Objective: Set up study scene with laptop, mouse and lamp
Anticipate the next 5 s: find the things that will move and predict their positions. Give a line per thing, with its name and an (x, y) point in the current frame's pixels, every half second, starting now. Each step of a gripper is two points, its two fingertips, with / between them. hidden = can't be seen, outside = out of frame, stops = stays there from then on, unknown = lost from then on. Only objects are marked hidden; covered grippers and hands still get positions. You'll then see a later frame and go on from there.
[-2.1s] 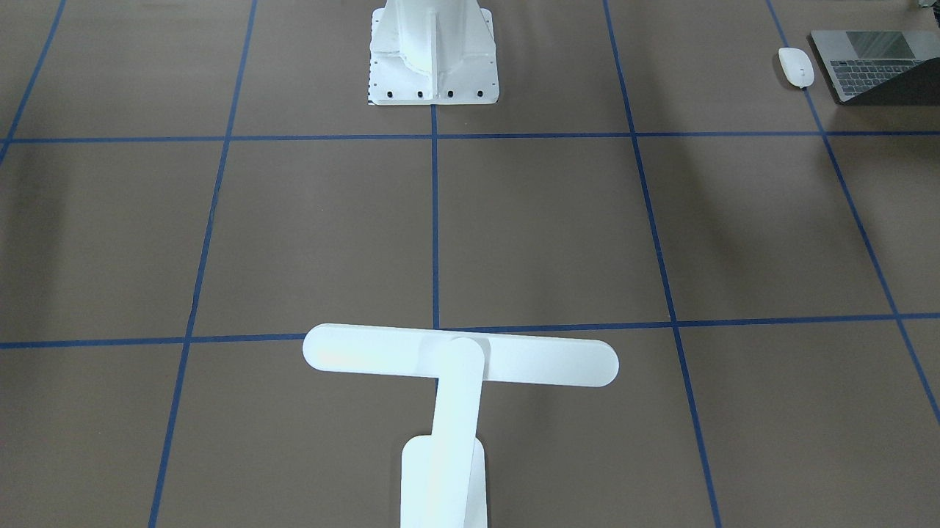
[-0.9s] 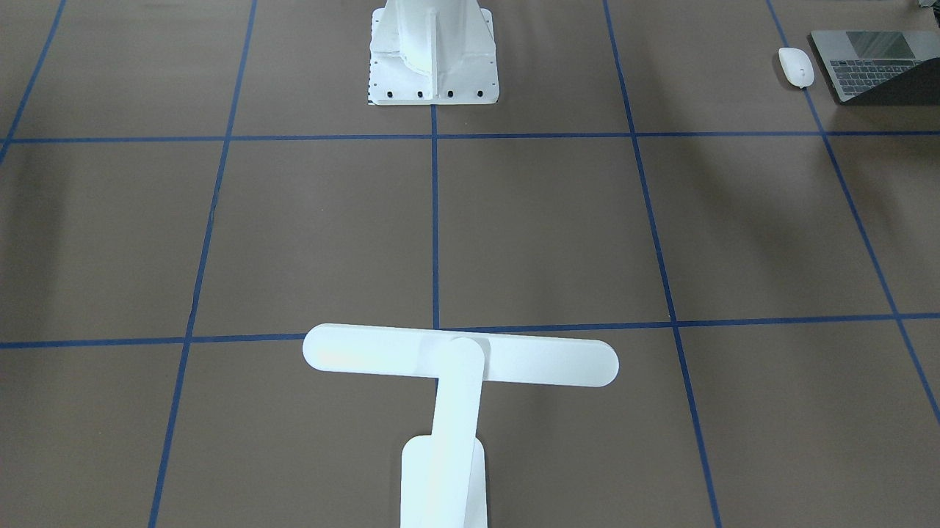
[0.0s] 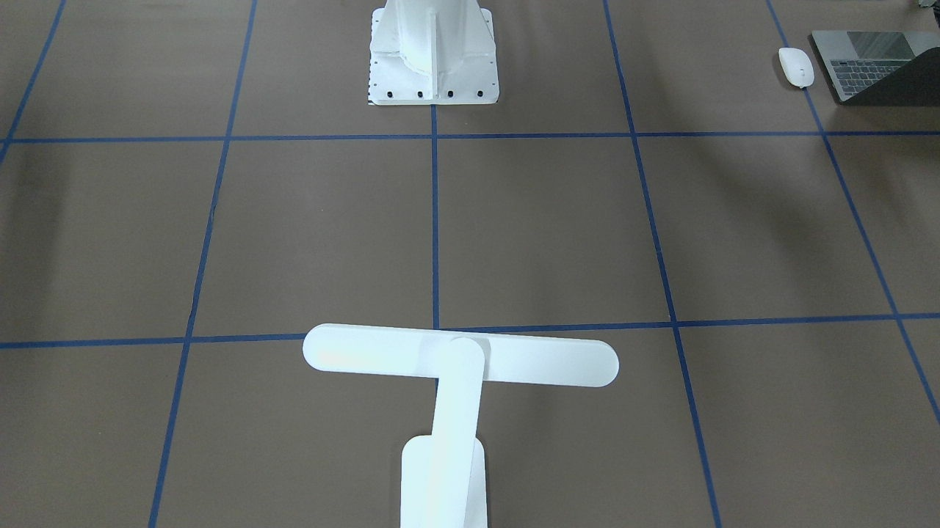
grey laptop: (900, 67) (908, 85) (915, 102) (921, 120) (892, 152) (864, 185) (748, 215) (648, 241) (588, 266) (539, 290) (502, 305)
robot's left gripper: outside outside outside outside outside outside (811, 200)/(812, 203) (672, 232)/(673, 235) (600, 260)/(601, 263) (549, 286)/(550, 289) (508, 301)/(508, 304)

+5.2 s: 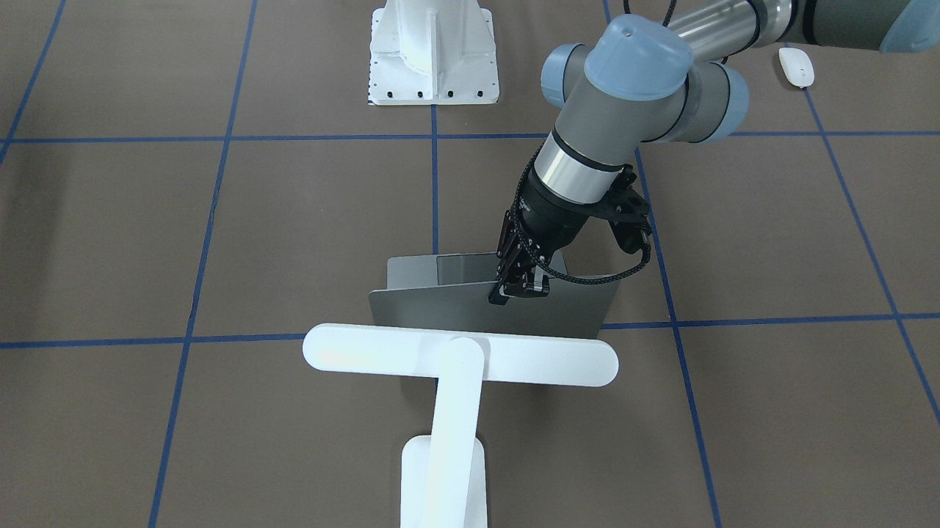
robot's left gripper: (496, 299)/(497, 303) (493, 303)/(493, 308) (496, 278)/(502, 315) (540, 218)/(543, 262) (610, 184)/(596, 222) (686, 177)/(663, 212) (791, 181)/(752, 205) (931, 182)/(874, 195) outside outside outside

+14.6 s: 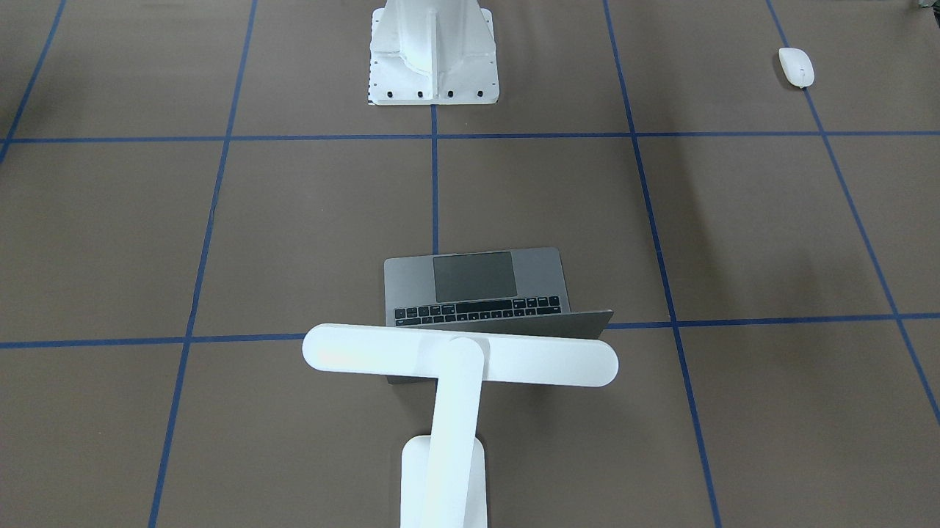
black mouse pad: hidden hidden hidden hidden hidden (203, 238) (256, 241) (265, 249) (264, 258) (261, 264) (258, 265)
robot's right gripper: outside outside outside outside (66, 215)/(66, 214) (206, 191)/(206, 191) (245, 217)/(245, 217) (254, 256)/(253, 256) (238, 285)/(238, 284) (223, 297)/(223, 297) (230, 309)/(225, 298)

